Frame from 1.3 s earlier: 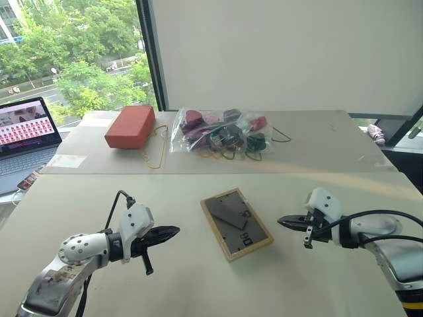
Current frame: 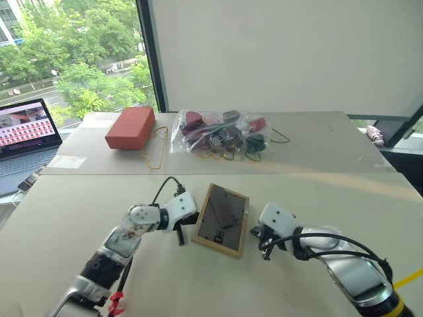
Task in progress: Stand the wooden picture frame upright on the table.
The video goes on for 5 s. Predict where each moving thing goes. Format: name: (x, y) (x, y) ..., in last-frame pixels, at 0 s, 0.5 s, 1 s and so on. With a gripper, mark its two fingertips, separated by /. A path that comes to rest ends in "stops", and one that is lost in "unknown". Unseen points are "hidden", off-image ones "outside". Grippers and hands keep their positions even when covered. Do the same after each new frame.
wooden picture frame: (221, 221) (218, 222) (217, 218) (212, 214) (211, 213) (213, 214) (216, 215) (219, 217) (220, 217) (218, 216) (220, 209)
left gripper: (202, 215)/(202, 217) (188, 211)/(186, 225) (193, 205)/(188, 229) (207, 207)/(201, 225) (206, 213)/(203, 221) (209, 213)/(205, 221) (212, 214)/(208, 222) (214, 216)/(210, 223) (216, 216)/(212, 224) (213, 216)/(209, 224) (206, 213)/(205, 222)
right gripper: (250, 231)/(251, 230) (250, 230)/(251, 228) (239, 229)/(241, 227) (243, 221)/(244, 219) (237, 202)/(239, 201) (214, 195)/(216, 193) (222, 198)/(224, 196) (229, 200)/(232, 198) (249, 208)/(250, 208) (235, 214)/(235, 221) (230, 211)/(229, 219)

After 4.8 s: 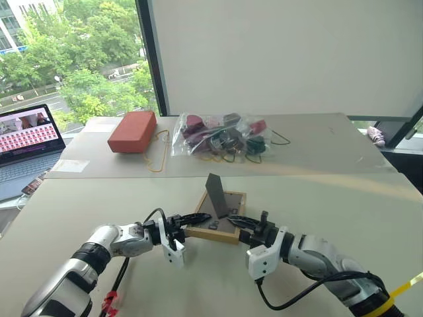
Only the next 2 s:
wooden picture frame: (217, 215) (230, 190) (242, 167) (241, 174) (240, 181)
left gripper: (211, 216)/(208, 224) (189, 205)/(196, 218) (166, 195)/(183, 213) (162, 199)/(180, 212) (157, 203)/(176, 212)
right gripper: (227, 217)/(226, 228) (237, 192)/(239, 195) (248, 170)/(254, 166) (256, 187)/(270, 183) (264, 203)/(285, 199)

